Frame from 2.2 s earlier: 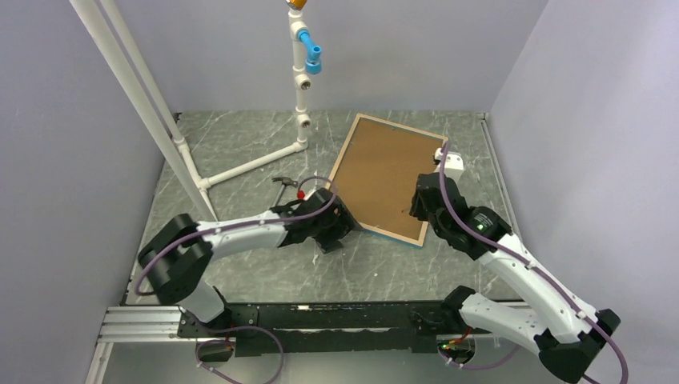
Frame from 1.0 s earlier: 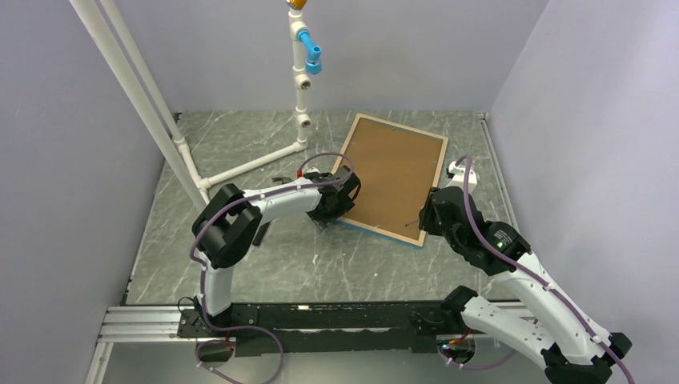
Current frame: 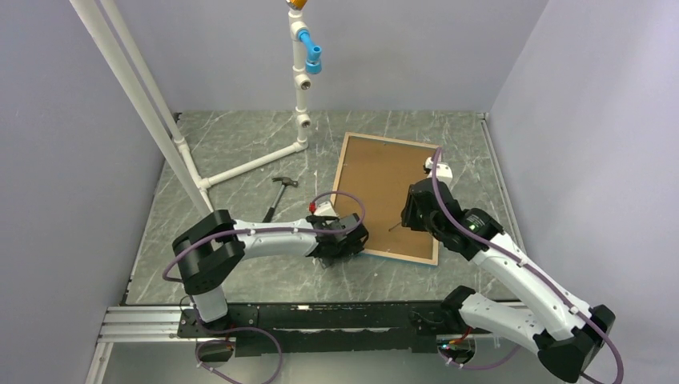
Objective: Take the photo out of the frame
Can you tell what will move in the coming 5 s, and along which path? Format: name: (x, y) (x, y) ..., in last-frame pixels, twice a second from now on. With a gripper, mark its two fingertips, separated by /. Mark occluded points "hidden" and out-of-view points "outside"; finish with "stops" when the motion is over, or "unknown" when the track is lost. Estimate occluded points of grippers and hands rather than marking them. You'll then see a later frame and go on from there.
thin screwdriver: (404, 221) (380, 191) (369, 169) (360, 150) (357, 148) (356, 149) (353, 152) (364, 164) (394, 198) (413, 214) (418, 215)
robot's left gripper: (334, 260)/(356, 249) (314, 243)/(339, 232) (316, 223)/(336, 220) (319, 231)/(338, 229) (324, 230)/(334, 229) (325, 230)/(331, 229) (326, 230)/(330, 230) (324, 230)/(331, 229) (316, 233)/(331, 231) (328, 262)/(343, 250) (356, 247)/(370, 229)
robot's right gripper: (404, 213)/(414, 214) (380, 183)/(389, 185) (366, 155)/(374, 157) (360, 142)/(368, 143) (356, 143)/(365, 145) (355, 145)/(363, 146) (353, 148)/(361, 148) (360, 159)/(369, 158) (405, 193)/(416, 193) (412, 203)/(423, 204) (418, 208)/(428, 209)

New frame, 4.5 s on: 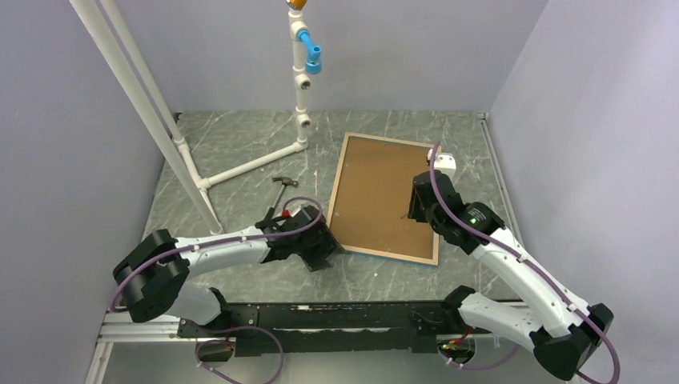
wooden picture frame: (386, 196) (386, 196) (386, 197) (385, 199) (384, 197) (390, 198) (388, 206) (386, 210) stops
thin screwdriver: (414, 214) (418, 215) (421, 215) (421, 216) (416, 218) (395, 229) (374, 238) (357, 239) (347, 238) stops
robot's left gripper: (330, 263)/(344, 250) (357, 248)/(370, 230) (354, 264)/(363, 250) (351, 261)/(356, 253) (340, 249)/(344, 245) (328, 229)/(333, 227) (320, 223)/(325, 222) stops
robot's right gripper: (412, 204)/(423, 205) (418, 208)/(429, 209) (421, 209)/(432, 210) (422, 209)/(433, 210) (417, 211)/(428, 212) (394, 222)/(404, 221) (368, 236)/(376, 233) (354, 230)/(364, 227) (343, 230)/(352, 226) (339, 227)/(348, 224) (344, 230)/(354, 227)

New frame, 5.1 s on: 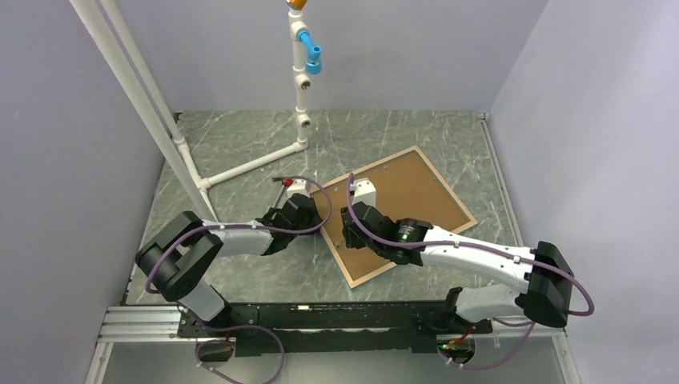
wooden picture frame: (387, 211) (387, 211) (387, 211) (387, 211) (387, 211) (387, 216) (387, 216) (390, 217) (399, 218) (405, 214) (400, 209)
thin screwdriver: (346, 241) (343, 239) hidden hidden (362, 227) (379, 231) (389, 238) stops
robot's left gripper: (317, 222)/(322, 222) (317, 222)/(322, 222) (317, 222)/(322, 222) (317, 222)/(322, 222) (317, 222)/(322, 222) (312, 232)/(328, 232) (323, 266)/(341, 259) (339, 274)/(345, 270) (339, 261)/(340, 260) (330, 225)/(330, 225) (299, 207)/(325, 209)
robot's right gripper: (344, 231)/(354, 228) (339, 227)/(348, 225) (334, 224)/(343, 221) (335, 220)/(344, 216) (350, 214)/(360, 211) (379, 225)/(389, 223) (386, 227)/(396, 225) (392, 228)/(401, 226) stops

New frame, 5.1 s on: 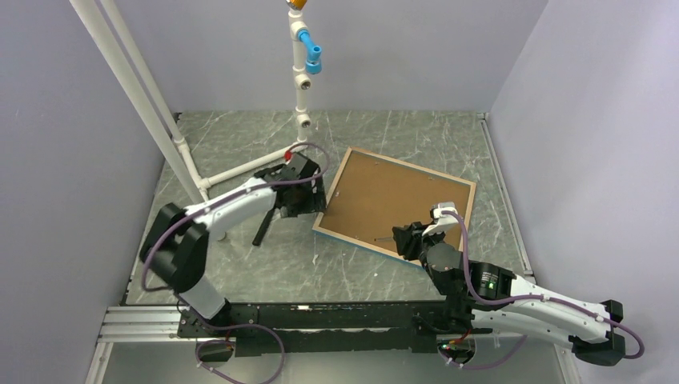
thin screwdriver: (394, 239) (393, 240) (395, 240) (397, 239) (395, 240) (384, 249) (370, 236) (356, 222) (346, 215) (335, 207) hidden
robot's left gripper: (298, 215)/(323, 211) (319, 256)/(334, 236) (342, 253)/(350, 234) (347, 242)/(349, 238) (333, 222)/(336, 219) (322, 213)/(325, 212) (320, 211)/(323, 211) (321, 211)/(324, 210) (312, 223)/(324, 218) (311, 214)/(322, 207) (313, 211)/(322, 206)
robot's right gripper: (394, 227)/(404, 225) (393, 230)/(403, 228) (397, 228)/(406, 227) (399, 228)/(409, 226) (397, 229)/(406, 228) (380, 238)/(389, 235) (359, 225)/(369, 222) (355, 212)/(365, 210) (356, 210)/(366, 208) (332, 188)/(342, 186) (329, 193)/(338, 190)

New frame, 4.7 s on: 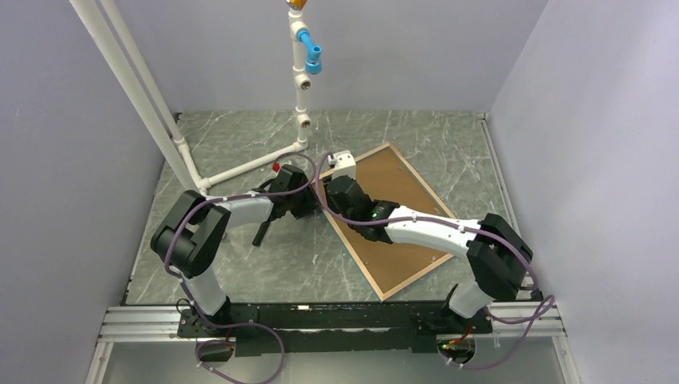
thin screwdriver: (330, 204) hidden hidden (332, 202) (329, 204) (331, 206) (339, 210) (349, 215) (359, 221) (362, 237) (365, 254)
robot's left gripper: (314, 211)/(323, 205) (312, 211)/(322, 207) (312, 212)/(322, 207) (312, 212)/(322, 207) (312, 212)/(323, 207) (312, 212)/(323, 207) (312, 212)/(323, 207) (312, 212)/(324, 207) (327, 224)/(342, 217) (351, 246)/(361, 241) (345, 236)/(346, 236)
robot's right gripper: (329, 192)/(338, 190) (329, 193)/(338, 191) (338, 196)/(347, 193) (337, 189)/(347, 186) (327, 192)/(336, 189) (329, 195)/(339, 192) (334, 197)/(343, 194) (347, 197)/(356, 194) (365, 205)/(375, 202) (381, 222)/(391, 220) (373, 247)/(383, 243)

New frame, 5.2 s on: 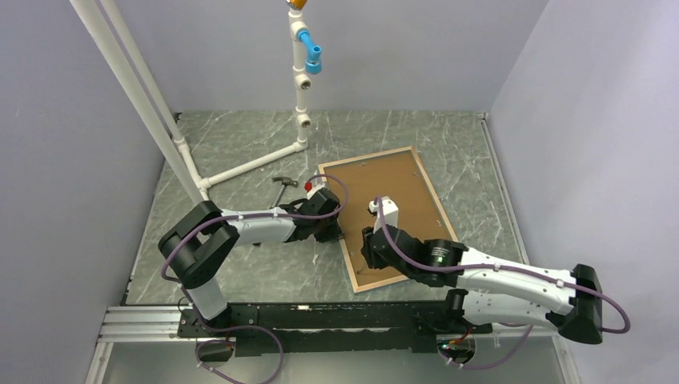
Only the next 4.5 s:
thin screwdriver: (366, 262) (360, 258) (357, 254) (354, 250) hidden hidden hidden (393, 240) (398, 242) (398, 243)
robot's left gripper: (340, 236)/(341, 236) (341, 236)/(341, 236) (341, 236)/(341, 236) (341, 236)/(341, 236) (341, 236)/(341, 236) (342, 236)/(342, 236) (342, 235)/(342, 235) (330, 245)/(342, 243) (339, 265)/(354, 265) (346, 261)/(347, 261)
robot's right gripper: (363, 250)/(372, 246) (354, 239)/(363, 235) (352, 234)/(362, 230) (346, 231)/(356, 227) (345, 229)/(354, 225) (348, 219)/(358, 216) (378, 205)/(389, 204) (391, 218)/(402, 217) (399, 222)/(409, 222) (397, 224)/(408, 224)

